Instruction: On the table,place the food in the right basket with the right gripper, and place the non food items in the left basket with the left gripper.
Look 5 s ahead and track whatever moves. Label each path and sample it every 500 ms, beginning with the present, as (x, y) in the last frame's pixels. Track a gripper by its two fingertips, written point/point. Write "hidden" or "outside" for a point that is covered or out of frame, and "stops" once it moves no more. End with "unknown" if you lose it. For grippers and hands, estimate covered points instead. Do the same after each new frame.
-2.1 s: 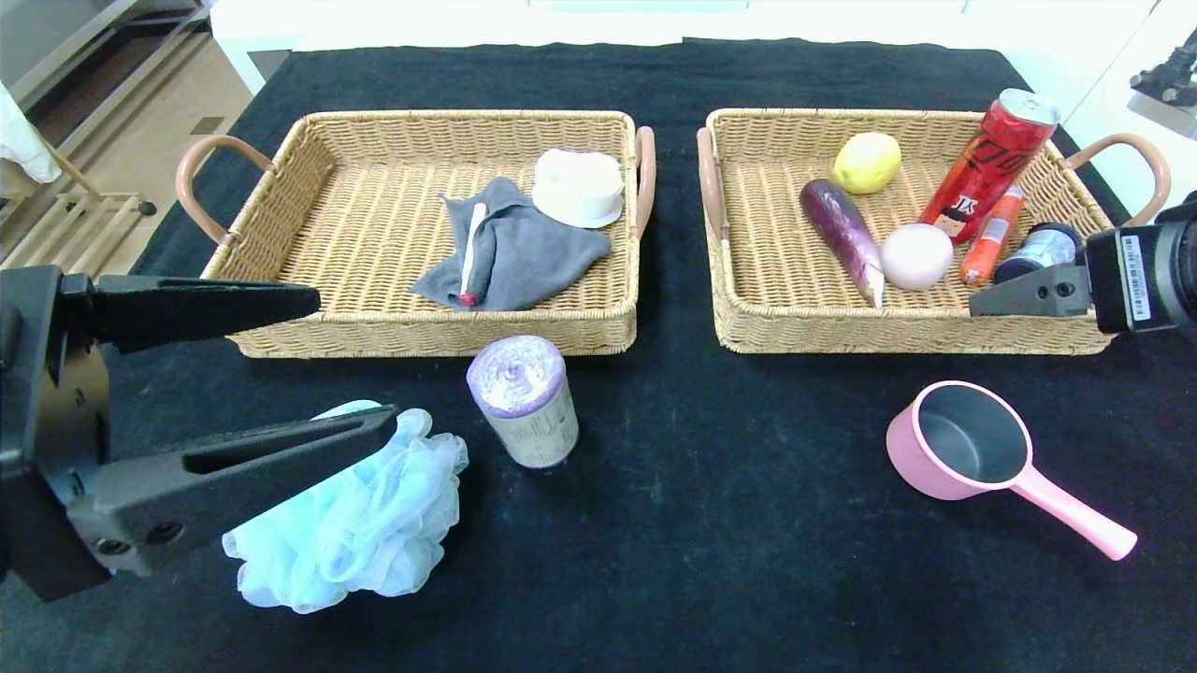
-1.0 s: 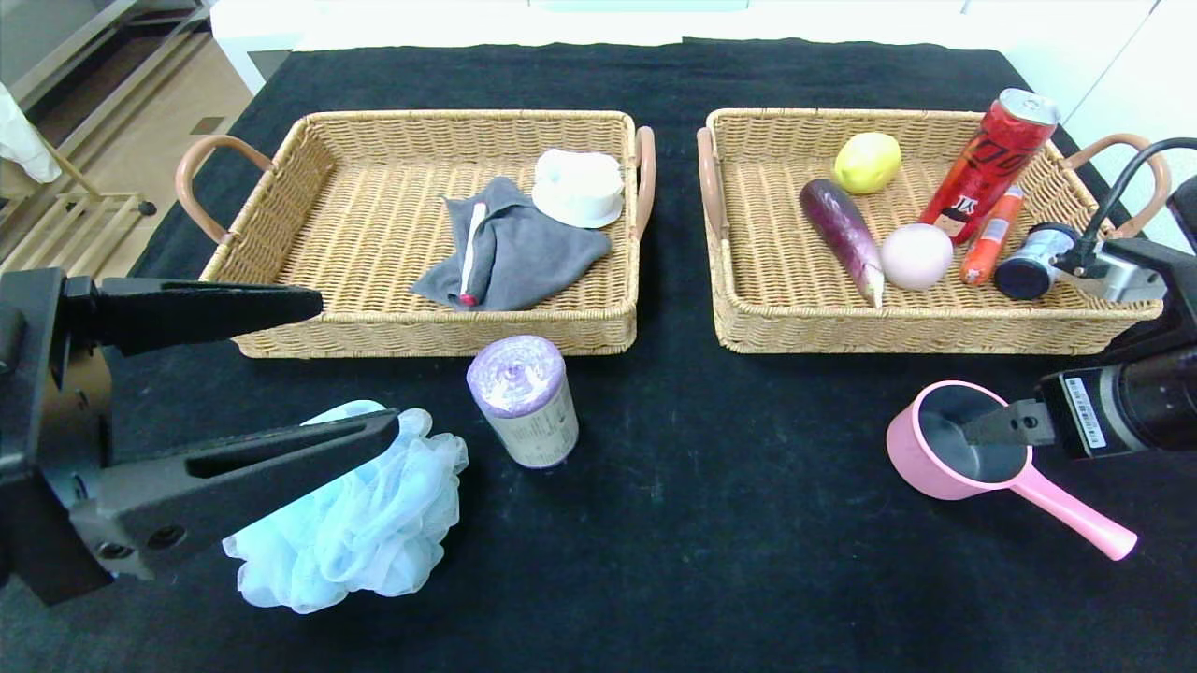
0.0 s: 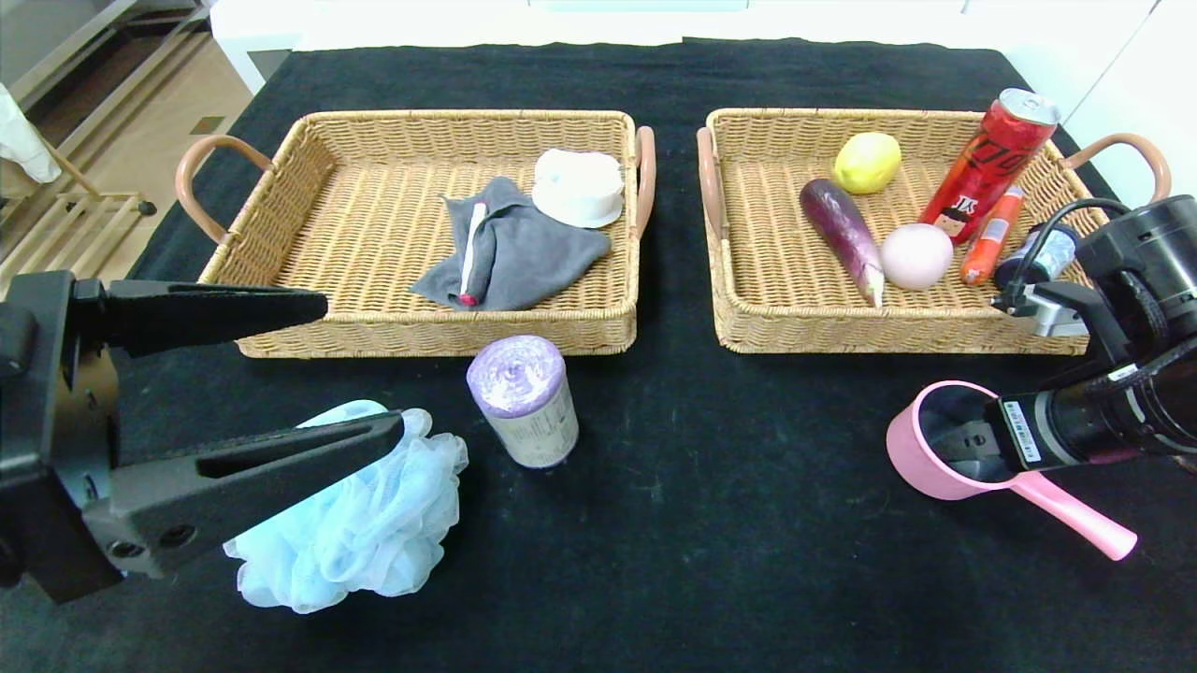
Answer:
pink saucepan: (982, 454) (983, 457) (984, 461) (982, 458) (970, 451) (931, 444) (857, 450) (794, 472) (747, 502) (713, 518) (698, 518)
left gripper: (402, 423)/(327, 303) (401, 423)/(327, 303) (401, 423)/(326, 303) (402, 425)/(327, 304) (402, 427)/(327, 306) (406, 434)/(332, 309) (409, 440)/(336, 313) stops
right gripper: (933, 447)/(973, 394) (959, 445)/(979, 414) (972, 439)/(981, 422) (969, 436)/(979, 420) (954, 433)/(964, 417) (914, 428)/(923, 411) (841, 431)/(850, 414) (777, 450)/(786, 433) (726, 476)/(734, 459) (695, 494)/(706, 471) (687, 500)/(707, 465)

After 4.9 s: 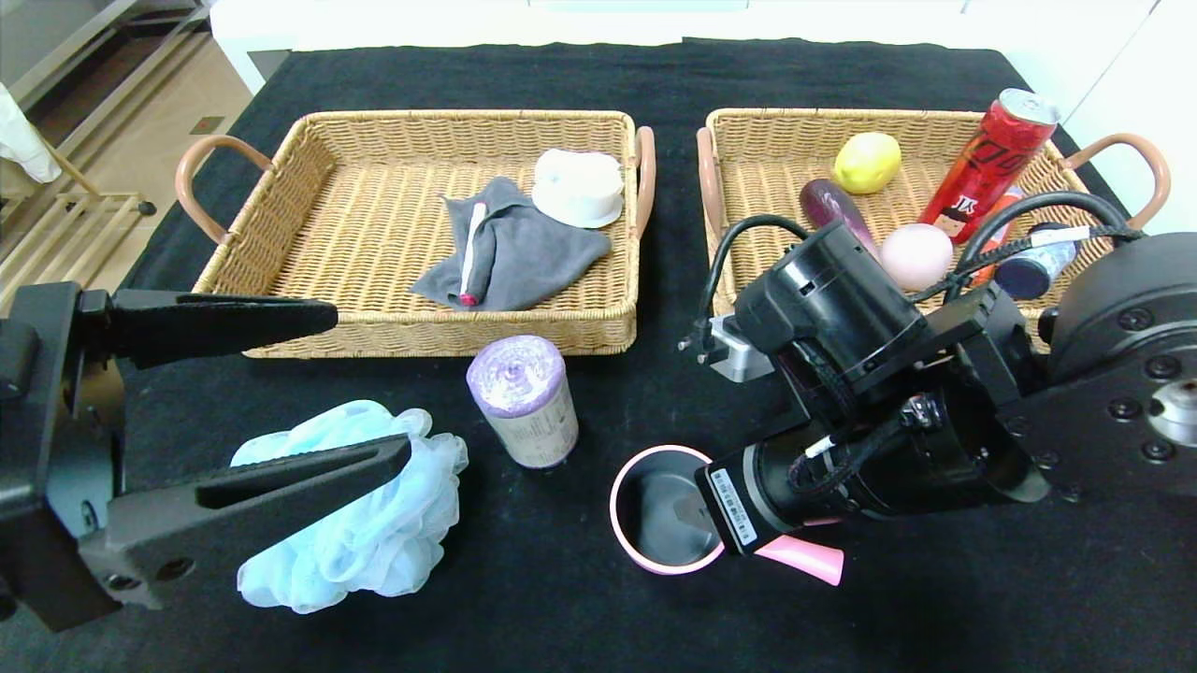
left gripper: (412, 447)/(339, 316) (406, 445)/(335, 314) (414, 449)/(342, 320) (419, 453)/(348, 325) (419, 454)/(348, 327) (413, 459)/(338, 336) (397, 475)/(307, 361) (362, 509)/(263, 406) (380, 529)/(290, 439) (406, 533)/(337, 457) (405, 534)/(355, 474)
right gripper: (686, 501)/(703, 467) (693, 491)/(733, 452) (805, 458)/(857, 407) (908, 421)/(963, 362) (968, 401)/(1010, 338) (996, 414)/(1034, 339) (994, 424)/(1031, 346) stops

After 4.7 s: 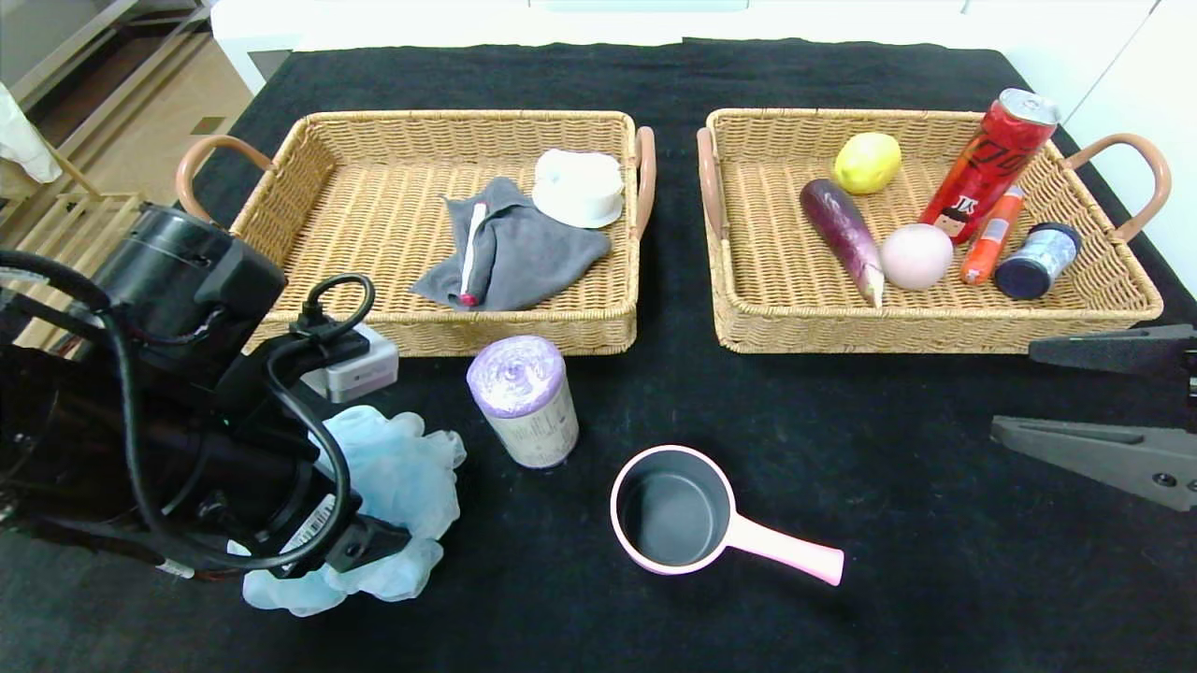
light blue bath pouf: (350, 512) (347, 512) (345, 515) (342, 516) (333, 480) (317, 385) (303, 240) (338, 165) (362, 161) (369, 162) (375, 165)
left gripper: (410, 537)/(348, 464) (401, 531)/(361, 483) (390, 524)/(370, 498) (385, 520)/(370, 500) (379, 481)/(365, 462) (364, 385)/(354, 369) (351, 240)/(344, 226) (374, 161)/(367, 150) (397, 155)/(390, 144) (408, 157)/(395, 140) (417, 160)/(396, 134)

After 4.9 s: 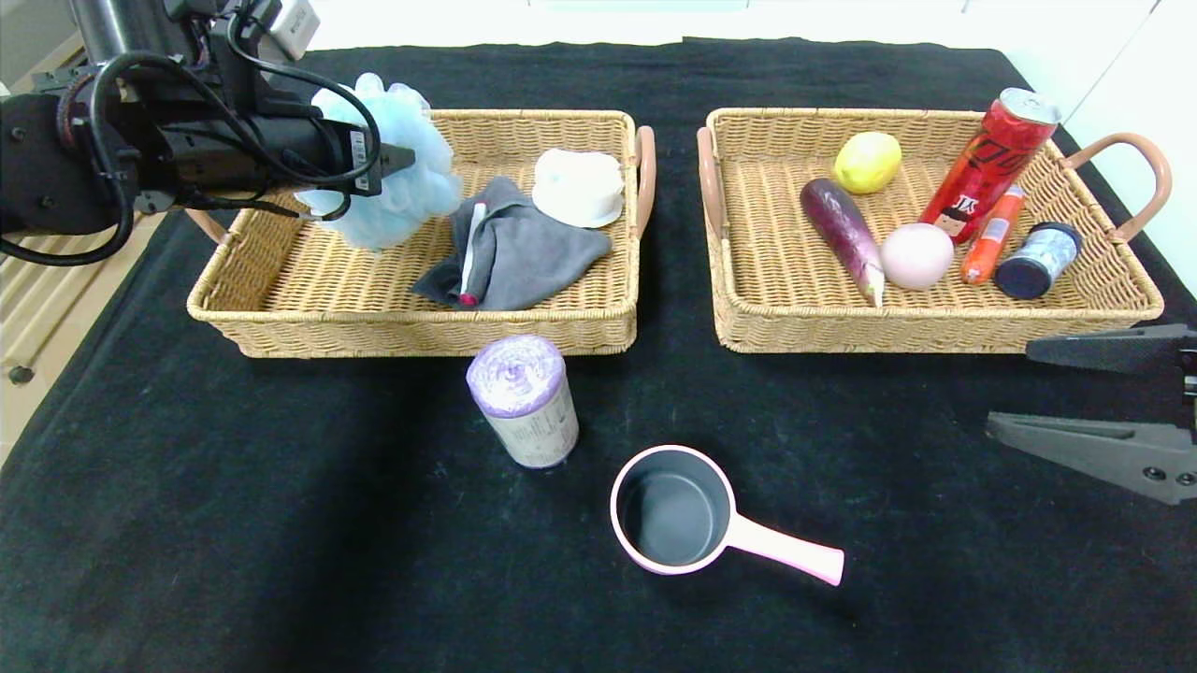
light blue bath pouf: (372, 163) (382, 170) (391, 178) stops
left gripper: (415, 159)/(396, 136) (422, 161)/(396, 128) (429, 164)/(395, 119) (444, 183)/(403, 129) (483, 222)/(437, 161) (532, 283)/(483, 213) (569, 340)/(516, 265) (583, 376)/(523, 306) (583, 398)/(519, 336) (576, 406)/(514, 348) (568, 414)/(509, 359)

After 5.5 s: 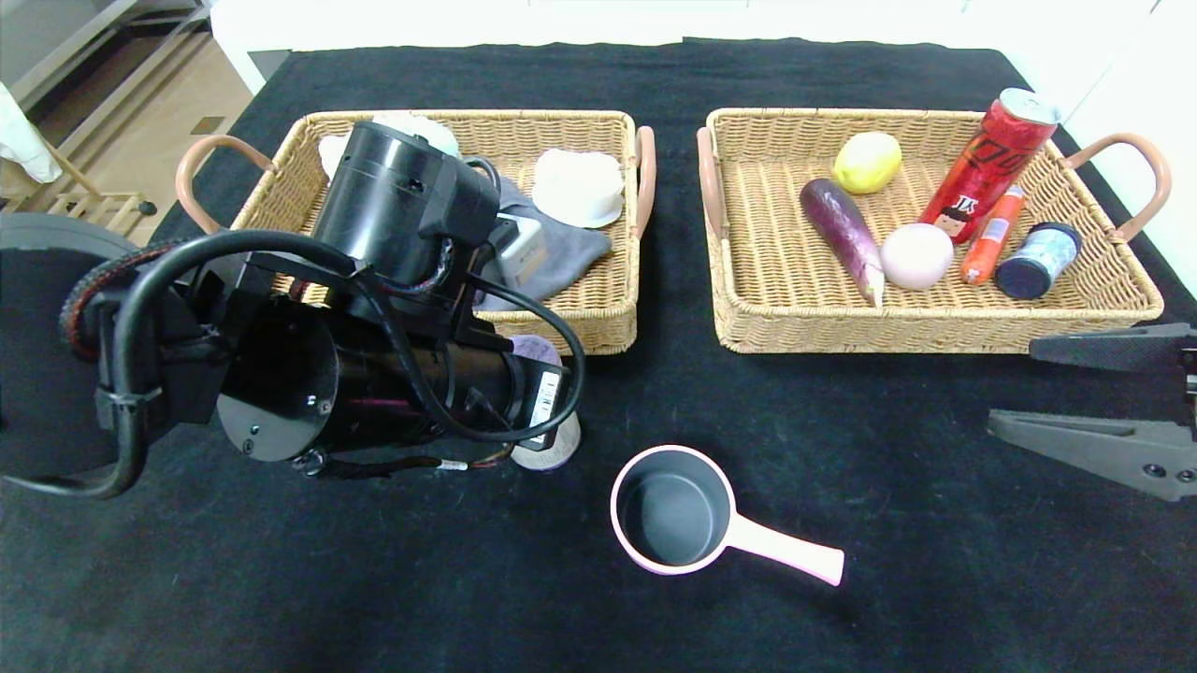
purple roll with white label: (529, 402) (527, 397) (518, 370) (489, 272) (459, 179) (457, 111) (461, 94) (465, 118) (471, 164) (463, 199) (456, 224)
left gripper: (563, 415)/(514, 370) (564, 408)/(514, 363) (570, 370)/(514, 329) (545, 270)/(499, 229) (511, 174)/(469, 138) (498, 100)/(460, 69) (501, 88)/(463, 59) (501, 117)/(466, 86) (508, 128)/(461, 83) (514, 132)/(461, 80) (517, 134)/(461, 78)

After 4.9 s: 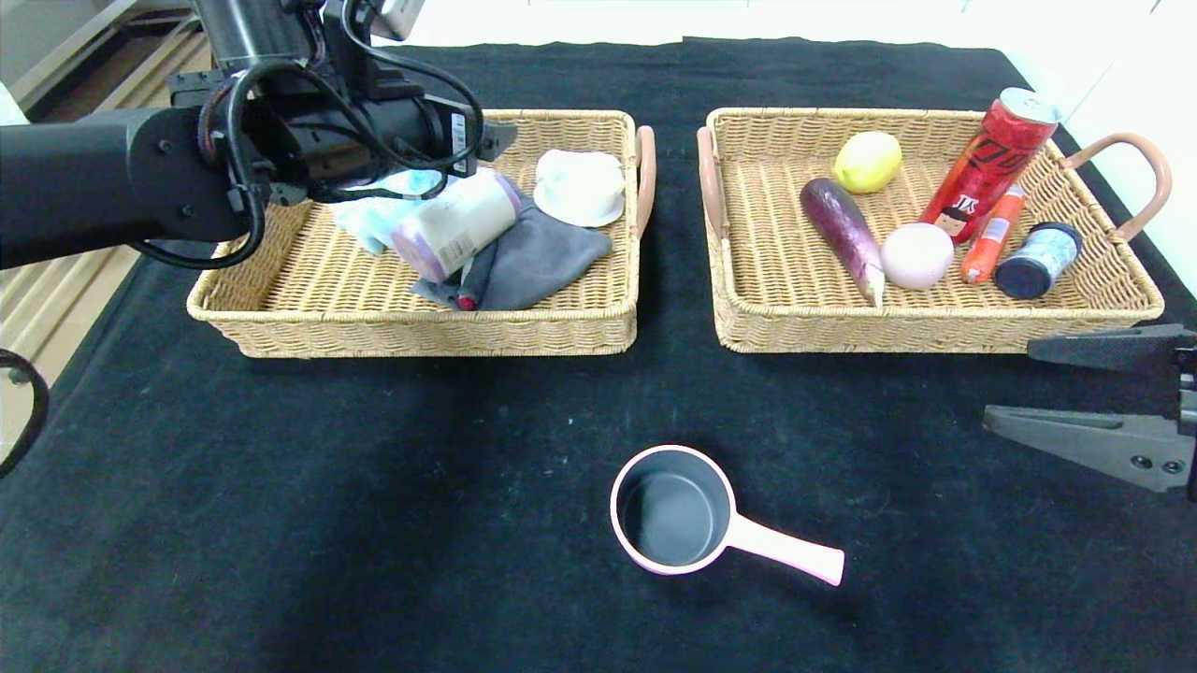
left gripper: (518, 135)/(462, 79) (523, 144)/(467, 87) (540, 199)/(487, 136) (560, 280)/(508, 212) (595, 351)/(541, 286) (631, 421)/(574, 360) (653, 478)/(593, 423) (658, 511)/(599, 463) (650, 517)/(601, 477) (641, 521)/(603, 489) (631, 519)/(605, 496)

